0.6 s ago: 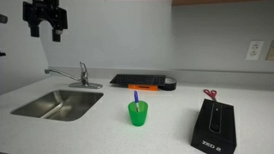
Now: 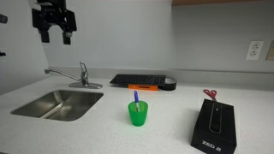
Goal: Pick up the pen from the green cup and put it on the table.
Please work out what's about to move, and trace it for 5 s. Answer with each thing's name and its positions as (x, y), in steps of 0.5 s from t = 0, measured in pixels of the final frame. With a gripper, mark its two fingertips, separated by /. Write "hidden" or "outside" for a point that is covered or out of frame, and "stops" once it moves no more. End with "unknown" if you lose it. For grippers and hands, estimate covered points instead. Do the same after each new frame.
pen with blue cap: (137, 105) (137, 105) (137, 105) (137, 105) (137, 105) (137, 105) (137, 105) (137, 105) (137, 106) (138, 102) (131, 81)
gripper: (67, 44)/(47, 42) (106, 62)/(87, 62) (117, 70)/(98, 68) (127, 73)/(109, 72) (141, 84)/(122, 83) (141, 86)/(122, 85) (144, 93)/(125, 93) (145, 98)/(129, 98) (140, 99)/(136, 99) (141, 95)/(138, 95) (136, 71)/(133, 71)

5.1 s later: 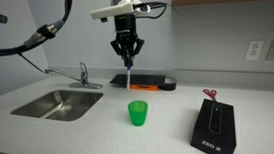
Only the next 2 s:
pen with blue cap: (128, 75) (111, 93) (108, 103) (107, 108) (107, 108)
gripper: (131, 67)/(128, 67) (114, 85)/(112, 84) (115, 99)/(113, 98) (118, 97)/(109, 95) (119, 95)/(106, 92)

